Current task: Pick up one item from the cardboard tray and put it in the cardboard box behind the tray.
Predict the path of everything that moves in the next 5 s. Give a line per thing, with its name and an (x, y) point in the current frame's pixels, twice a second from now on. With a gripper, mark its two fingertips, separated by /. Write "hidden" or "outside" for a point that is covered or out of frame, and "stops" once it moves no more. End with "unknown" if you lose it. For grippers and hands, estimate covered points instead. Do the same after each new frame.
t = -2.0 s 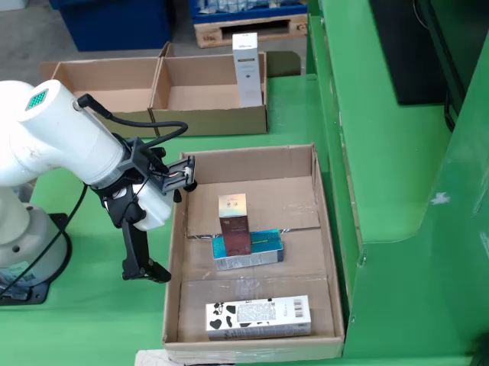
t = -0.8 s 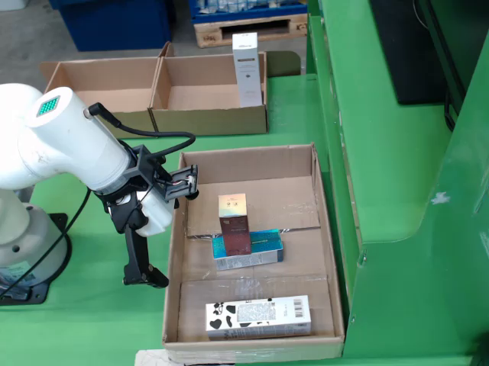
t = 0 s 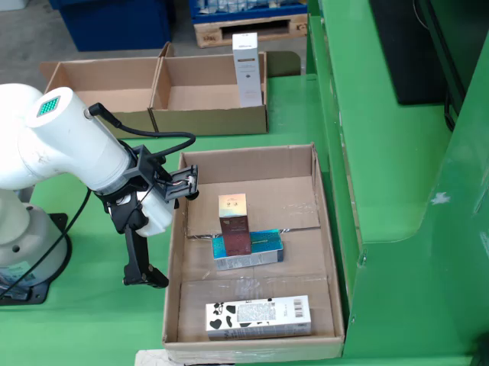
robot's right gripper: (175, 207)/(167, 277) (175, 207)/(167, 277) (173, 207)/(166, 278) (177, 195)/(171, 262) (182, 177)/(179, 240) (184, 169)/(182, 229) (190, 166)/(188, 225) (196, 169)/(192, 229) (208, 171)/(205, 232) (216, 170)/(214, 230) (220, 165)/(218, 227)

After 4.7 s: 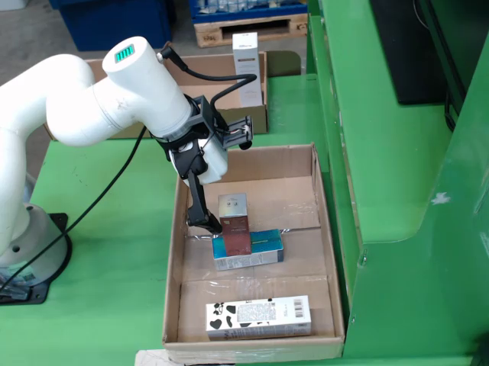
robot's right gripper: (219, 164)/(217, 226) (220, 165)/(219, 227) (223, 168)/(223, 229) (224, 172)/(224, 233) (224, 177)/(223, 238) (224, 180)/(223, 241) (229, 180)/(229, 241) (233, 185)/(234, 245) (237, 177)/(238, 239) (237, 177)/(238, 239) (239, 182)/(240, 237)

